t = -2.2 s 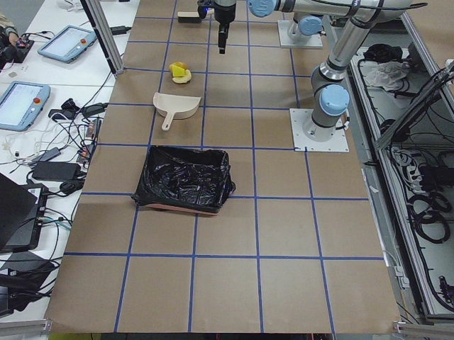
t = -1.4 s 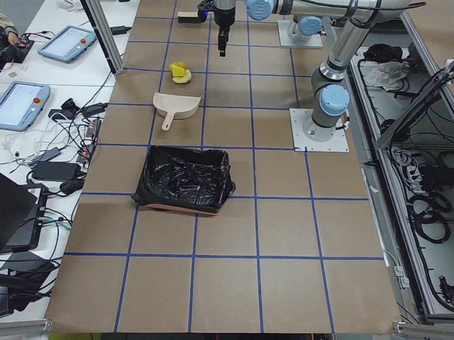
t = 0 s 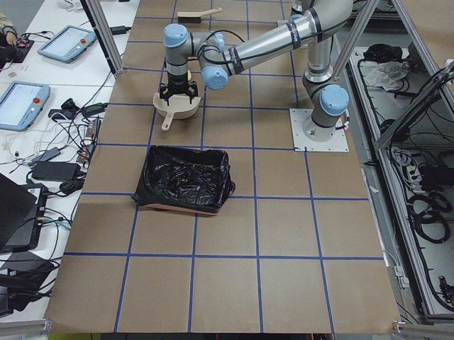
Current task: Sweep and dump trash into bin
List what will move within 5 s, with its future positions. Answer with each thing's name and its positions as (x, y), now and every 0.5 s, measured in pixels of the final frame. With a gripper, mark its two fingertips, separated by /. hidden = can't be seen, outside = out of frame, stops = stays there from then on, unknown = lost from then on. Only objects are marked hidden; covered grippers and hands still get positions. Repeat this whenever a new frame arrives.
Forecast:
hand brush with black bristles: (196, 16) (196, 16) (196, 16) (196, 16) (196, 16) (196, 16) (196, 16) (196, 16) (192, 16) (189, 17) (186, 26)
robot's left gripper: (169, 105)/(190, 104) (163, 112)/(182, 114) (161, 117)/(179, 119) (159, 122)/(178, 124) (161, 124)/(177, 125) (164, 125)/(175, 126) (166, 125)/(173, 126) (165, 123)/(172, 123) stops
robot's right gripper: outside (217, 6)/outside (215, 13)/(214, 5) (216, 14)/(215, 6) (215, 15)/(214, 8) (214, 16)/(214, 10) (215, 16)/(214, 11) (214, 15)/(214, 13) (213, 14)/(213, 12) (208, 13)/(208, 11) (204, 27)/(205, 25)

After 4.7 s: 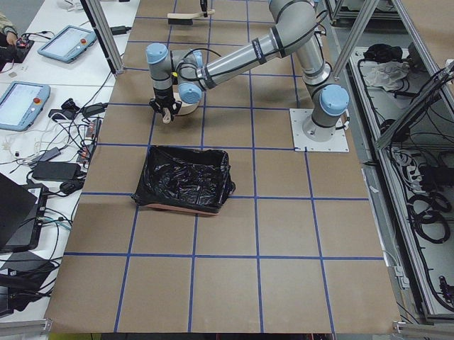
hand brush with black bristles: (187, 18) (185, 33) (183, 48) (185, 56) (186, 63) (187, 71) (187, 78) (187, 80) (186, 70) (185, 60) (187, 37)
robot's right gripper: (206, 18)/(207, 16) (203, 34)/(204, 32) (203, 50)/(204, 48) (207, 60)/(208, 58) (208, 69)/(209, 66) (207, 78)/(209, 76) (208, 87)/(210, 85) (206, 91)/(208, 88) (204, 81)/(206, 79) (203, 61)/(205, 59) (202, 28)/(203, 25)

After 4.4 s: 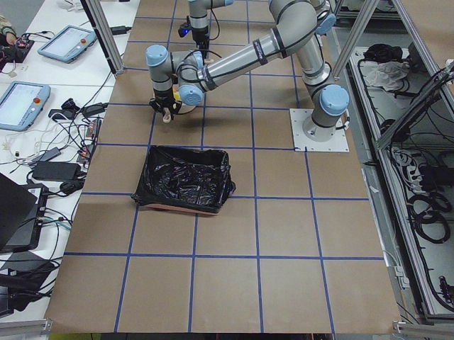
beige dustpan: (176, 101) (174, 100) (172, 98) (172, 102) (175, 113) (180, 135) (186, 160) (192, 177) (197, 179) (201, 182) (205, 183)
hand brush with black bristles: (185, 62) (187, 40) (189, 17) (192, 8) (195, 10) (195, 12) stops
yellow and green sponge: (177, 96) hidden hidden hidden hidden hidden hidden (193, 173) (198, 172) (203, 172) (204, 169)
yellow potato-shaped lump: hidden hidden (155, 89) (156, 94) (159, 103) (165, 124) (173, 148) (178, 164) hidden hidden hidden
curved croissant piece: hidden hidden (177, 96) hidden hidden hidden hidden hidden hidden (211, 176) (211, 176)
robot's left gripper: (166, 118)/(173, 119) (165, 119)/(171, 120) (164, 119)/(171, 120) (167, 121)/(175, 121) (174, 138)/(183, 137) (189, 172)/(198, 171) (198, 197)/(207, 195) (201, 212)/(210, 211) (199, 218)/(209, 218) (190, 209)/(200, 209) (185, 204)/(195, 205)
robot's right gripper: (203, 66)/(205, 63) (202, 31)/(203, 29) (207, 11)/(207, 9) (212, 7)/(213, 5) (215, 10)/(215, 8) (214, 13)/(214, 11) stops

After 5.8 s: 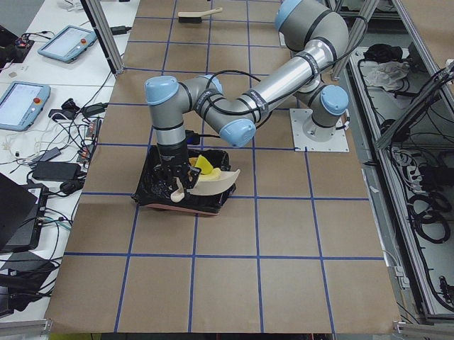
beige dustpan: (210, 183) (209, 180) (206, 174) (204, 169) (195, 142) (185, 117) (174, 103) (174, 102) (174, 101) (175, 103) (177, 106)
yellow and green sponge: (204, 165) (205, 166) (207, 173) (210, 180) stops
curved croissant piece: (211, 174) (209, 171) hidden hidden hidden (202, 164) stops
robot's left gripper: (178, 197)/(187, 198) (175, 191)/(185, 192) (173, 185)/(182, 186) (170, 179)/(179, 181) (168, 160)/(177, 163) (162, 133)/(170, 135) (160, 122)/(168, 122) (162, 119)/(169, 119) (163, 119)/(170, 119) (166, 120)/(173, 121) (163, 116)/(175, 116)
robot's right gripper: (209, 1)/outside outside outside outside outside outside outside stops

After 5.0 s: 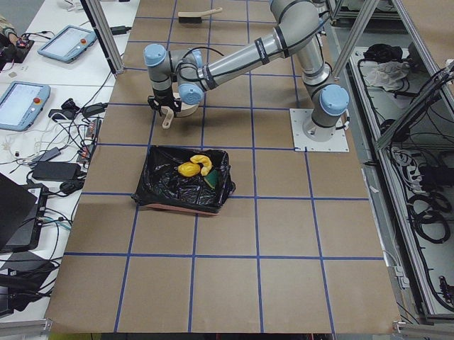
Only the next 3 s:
robot's left gripper: (163, 116)/(175, 117) (162, 101)/(177, 102) (174, 79)/(188, 77) (193, 61)/(204, 54) (203, 51)/(208, 40) (209, 51)/(210, 38) (213, 52)/(213, 38)

